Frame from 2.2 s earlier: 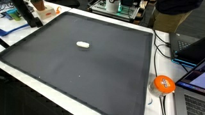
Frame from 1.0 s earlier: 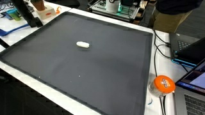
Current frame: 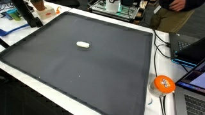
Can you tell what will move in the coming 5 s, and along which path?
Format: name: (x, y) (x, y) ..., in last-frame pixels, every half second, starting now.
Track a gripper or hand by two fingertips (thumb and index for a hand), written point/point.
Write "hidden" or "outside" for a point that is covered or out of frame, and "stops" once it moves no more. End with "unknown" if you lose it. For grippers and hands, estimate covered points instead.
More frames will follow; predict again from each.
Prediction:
wooden dough roller: hidden hidden hidden (103, 0) (99, 3) (100, 4) (101, 7) (100, 8) (93, 9) (84, 13) (77, 16)
human hand on the right: (173, 1)/(169, 5) (193, 8)/(190, 12) outside outside outside outside outside outside outside outside outside

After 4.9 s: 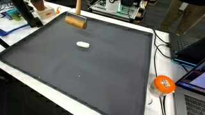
wooden dough roller: (77, 15) (80, 23) (79, 25) (82, 28) (82, 31) (79, 33) (77, 36) (78, 36) (79, 35) (81, 33) (81, 35)
gripper: outside (80, 6)/(87, 7) (77, 7)/(85, 8) (80, 10)/(88, 12) (76, 15)/(84, 17) (74, 19)/(82, 21) (74, 20)/(82, 21) (71, 17)/(79, 19) (73, 16)/(81, 19) (76, 16)/(85, 19) (78, 16)/(87, 19)

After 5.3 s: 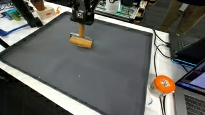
wooden dough roller: (82, 36) (82, 38) (81, 40) (83, 42) (83, 43) (84, 43) (85, 44) (82, 45) (79, 47) (78, 48) (78, 48)
gripper: (77, 17)/(86, 20) (76, 19)/(86, 22) (76, 23)/(85, 26) (77, 26)/(86, 29) (77, 28)/(86, 31) (78, 28)/(87, 31) (78, 30)/(87, 33) (73, 31)/(83, 33) (68, 34)/(77, 37) (66, 36)/(74, 39) (67, 38)/(75, 40)

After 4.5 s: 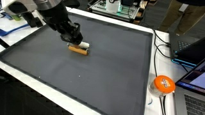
wooden dough roller: (78, 48) (78, 49) (80, 47) (81, 46) (83, 45) (85, 47) (86, 46) (86, 47) (86, 48) (87, 49) (89, 51)
gripper: (66, 36)/(74, 39) (67, 38)/(75, 40) (67, 36)/(76, 38) (69, 33)/(78, 35) (71, 35)/(80, 37) (75, 37)/(83, 39) (76, 36)/(84, 39) (75, 35)/(84, 39) (75, 37)/(85, 39) (79, 41)/(89, 42) (82, 43)/(92, 44)

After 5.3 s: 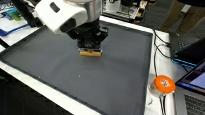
wooden dough roller: (90, 52) (93, 51) (91, 48) (83, 40) (74, 30) (67, 22) (65, 19) (60, 20) (55, 14) (53, 11) (53, 10)
gripper: (83, 42)/(93, 43) (86, 43)/(96, 44) (90, 42)/(100, 43) (74, 26)/(85, 28) (55, 3)/(65, 8) outside outside outside outside outside outside

